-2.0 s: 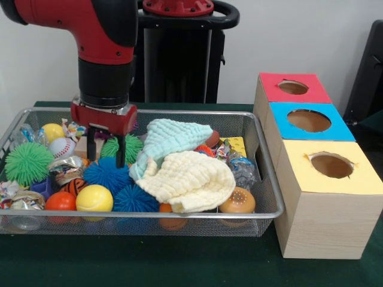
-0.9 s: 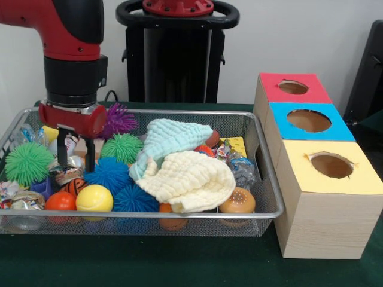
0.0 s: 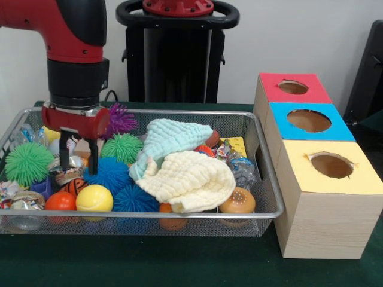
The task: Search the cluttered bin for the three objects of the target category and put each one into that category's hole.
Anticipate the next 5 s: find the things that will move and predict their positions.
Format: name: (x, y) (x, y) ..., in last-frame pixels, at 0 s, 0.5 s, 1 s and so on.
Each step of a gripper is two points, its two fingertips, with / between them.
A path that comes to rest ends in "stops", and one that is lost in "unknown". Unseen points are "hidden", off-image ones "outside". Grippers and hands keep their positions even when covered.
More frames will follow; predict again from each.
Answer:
orange striped tiger plush: (74, 190) (74, 190) (73, 190) (65, 185) (57, 182) (60, 182) (62, 182) (63, 182) (68, 182) stops
blue spiky ball: (108, 176) (108, 176) (107, 177) (100, 175) (94, 175) (96, 175) (96, 172) (96, 173) (101, 177) stops
crushed metal can: (67, 170) (67, 170) (67, 170) (60, 164) (59, 163) (62, 163) (63, 160) (65, 158) stops
gripper: (88, 172)/(67, 168) (118, 185)/(96, 182) (122, 190)/(100, 187) (97, 188)/(77, 185) (87, 188)/(67, 185) (92, 188)/(72, 185) (92, 180)/(73, 178) (87, 171)/(68, 169) (83, 167)/(64, 165) stops

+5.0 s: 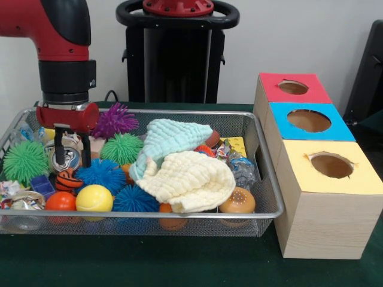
crushed metal can: (65, 157) (66, 156) (66, 156) (63, 155) (61, 157) (63, 160) (70, 166) (67, 166) stops
gripper: (83, 166)/(64, 164) (84, 165)/(64, 163) (82, 164)/(62, 162) (72, 167)/(52, 164) (69, 171)/(48, 168) (73, 179)/(52, 176) (83, 188)/(62, 186) (82, 188)/(61, 186) (64, 186)/(64, 186) stops

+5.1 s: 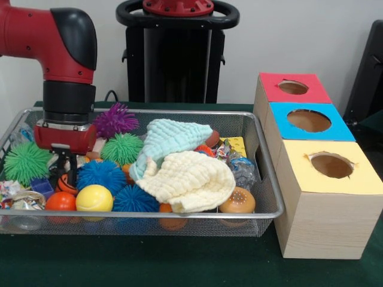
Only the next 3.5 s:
orange striped tiger plush: (68, 186) (68, 169) (81, 133) (91, 103) (104, 90) (118, 80) (129, 72) (145, 69)
blue spiky ball: (102, 178) (101, 178) (103, 176) (104, 173) (108, 172) (110, 167) (113, 160) (117, 154)
crushed metal can: (66, 165) (66, 152) (72, 142) (67, 172) (71, 179) stops
gripper: (66, 185)/(66, 185) (71, 159)/(70, 159) (82, 123)/(81, 123) (92, 96)/(91, 96) (105, 84)/(104, 84) (120, 73)/(120, 73) (130, 65)/(129, 65) (154, 61)/(153, 60)

